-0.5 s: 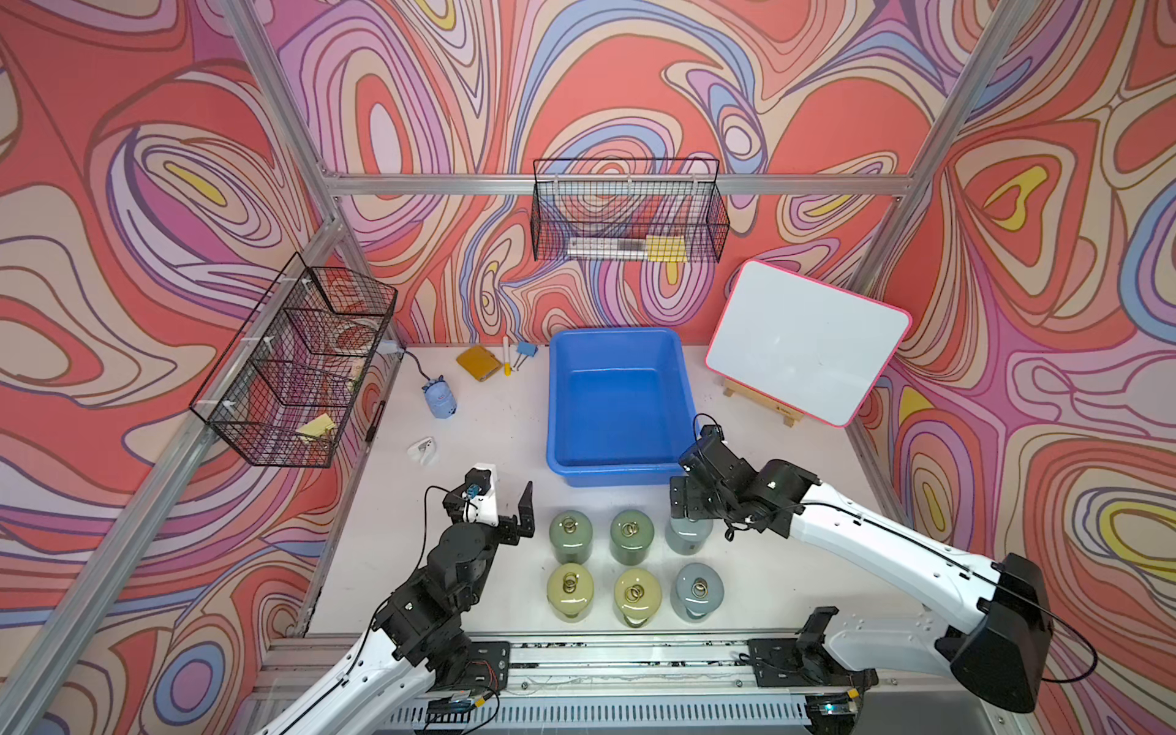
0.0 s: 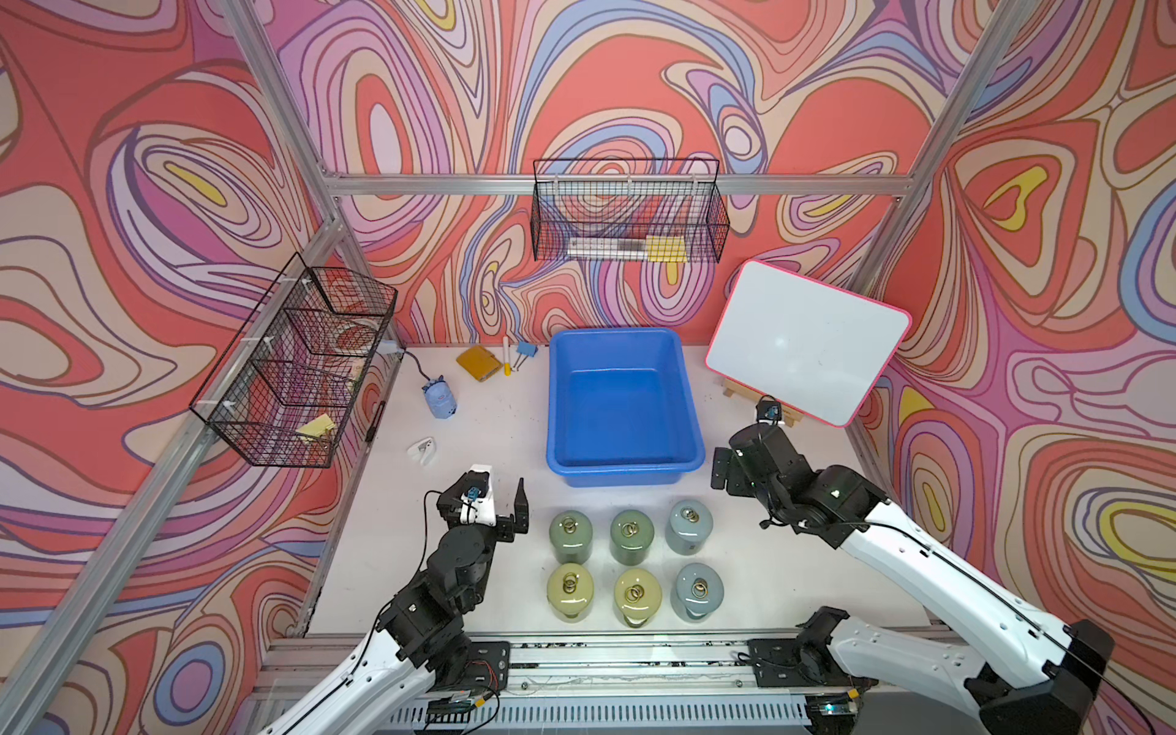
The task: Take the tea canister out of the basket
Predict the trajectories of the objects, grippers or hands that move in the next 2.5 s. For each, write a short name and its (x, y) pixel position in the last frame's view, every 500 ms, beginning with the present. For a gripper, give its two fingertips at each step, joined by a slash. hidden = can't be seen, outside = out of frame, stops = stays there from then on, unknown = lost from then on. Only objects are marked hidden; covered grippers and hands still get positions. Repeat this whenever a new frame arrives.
robot's left gripper: (468, 474)/(521, 479) (445, 463)/(500, 463) (436, 464)/(485, 463) (447, 457)/(491, 454) (456, 443)/(499, 443) (457, 443)/(500, 443)
robot's right gripper: (718, 458)/(772, 463) (757, 437)/(809, 454) (770, 429)/(817, 448) (769, 419)/(815, 435) (761, 414)/(806, 425) (750, 425)/(795, 433)

